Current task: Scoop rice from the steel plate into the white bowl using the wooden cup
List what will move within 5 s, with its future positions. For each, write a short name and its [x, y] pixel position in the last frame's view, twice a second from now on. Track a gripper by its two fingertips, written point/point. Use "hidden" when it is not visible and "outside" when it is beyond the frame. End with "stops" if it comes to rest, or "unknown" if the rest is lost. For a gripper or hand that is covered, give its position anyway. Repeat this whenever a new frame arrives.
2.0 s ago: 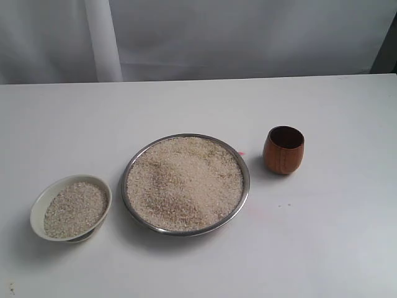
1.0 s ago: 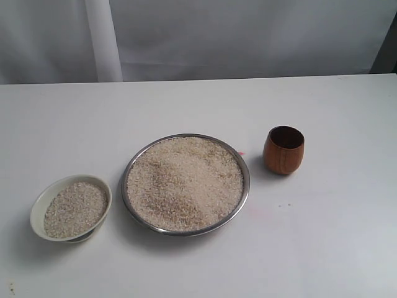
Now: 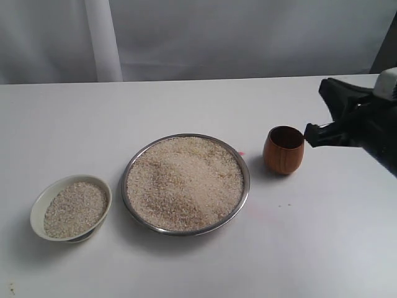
robot's right gripper: [324, 88]/[324, 88] [305, 147]/[305, 147] [301, 169]/[301, 169] [280, 173]/[324, 162] [277, 172]/[328, 159] [266, 160]/[313, 148] [257, 155]/[301, 144] [257, 149]/[302, 139] [257, 146]/[301, 136] [256, 143]/[300, 133] [261, 148]/[293, 140]

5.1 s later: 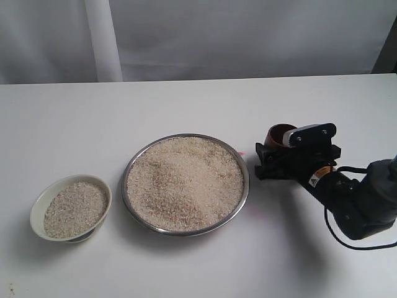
wooden cup: [283, 147] [262, 110] [249, 87] hidden hidden hidden hidden hidden hidden [188, 177] [182, 178]
robot's right gripper: [258, 149]/[289, 140] [272, 117]/[298, 83] [225, 116]/[221, 71] [244, 142]/[223, 110] [247, 156]/[223, 127] [246, 157]/[221, 130] [226, 170]/[200, 143] [222, 179]/[197, 151] [204, 189]/[185, 156] [188, 206]/[181, 169] [175, 206]/[178, 169]

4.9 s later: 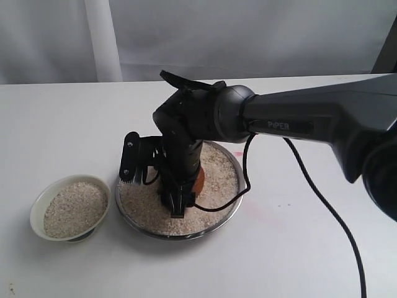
wooden cup: [184, 178] [176, 178] [180, 176] [176, 158] [163, 141] [112, 130] [90, 152] hidden [94, 144] [88, 132] [83, 131]
robot's right gripper: [177, 206]/[179, 169] [166, 205]/[172, 169] [170, 199]/[182, 162] [163, 164]/[186, 133] [160, 159]/[181, 125] [97, 153]/[104, 108] [97, 166]/[81, 123] [105, 172]/[77, 137] [103, 161]/[68, 131] [99, 144]/[56, 120] [96, 143]/[51, 120]

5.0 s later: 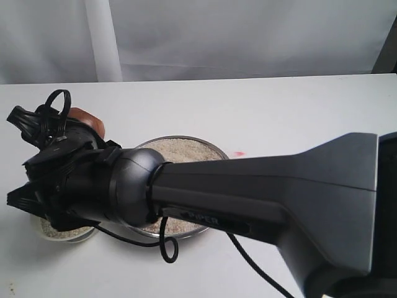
wooden cup: [83, 131] [140, 117] [191, 124] hidden hidden hidden [170, 176] [169, 173] [168, 173] [170, 160] [169, 152]
robot's right gripper: [96, 143]/[51, 120] [140, 130]/[133, 83] [206, 134]/[189, 100] [213, 153]/[193, 123] [211, 161]/[191, 132] [188, 177]/[167, 148] [176, 191]/[159, 157] [172, 197]/[163, 161] [163, 198]/[165, 160] [162, 187]/[171, 149] [155, 171]/[169, 132]

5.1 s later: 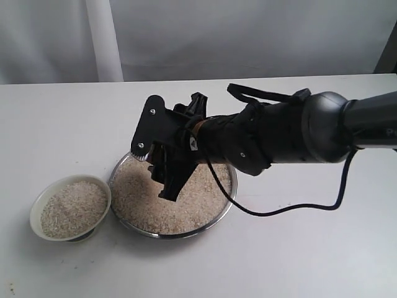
wooden cup: [169, 151] [127, 146] hidden [98, 150] [91, 147] [85, 143] [80, 138] [78, 135] hidden [202, 102] hidden
robot's right gripper: [155, 167]/[169, 128] [118, 166]/[120, 120] [111, 173]/[92, 133] [110, 168]/[80, 135] [103, 165]/[67, 135] [96, 155]/[55, 129] [90, 147]/[45, 124] [90, 145]/[45, 123] [118, 124]/[110, 76] [215, 128]/[201, 91] [212, 155]/[192, 124]

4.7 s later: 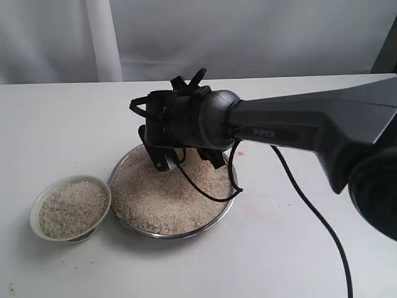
wooden cup: hidden hidden hidden [171, 178] [168, 176] [164, 174] [159, 170] [155, 164] [150, 159] [137, 148] [126, 140]
robot's right gripper: [218, 140]/[200, 107] [200, 161]/[178, 132] [187, 180]/[168, 149] [175, 192]/[162, 157] [167, 197]/[167, 159] [151, 195]/[165, 160] [145, 193]/[163, 159] [140, 190]/[160, 157] [139, 175]/[163, 143] [142, 171]/[162, 135] [102, 153]/[99, 107]

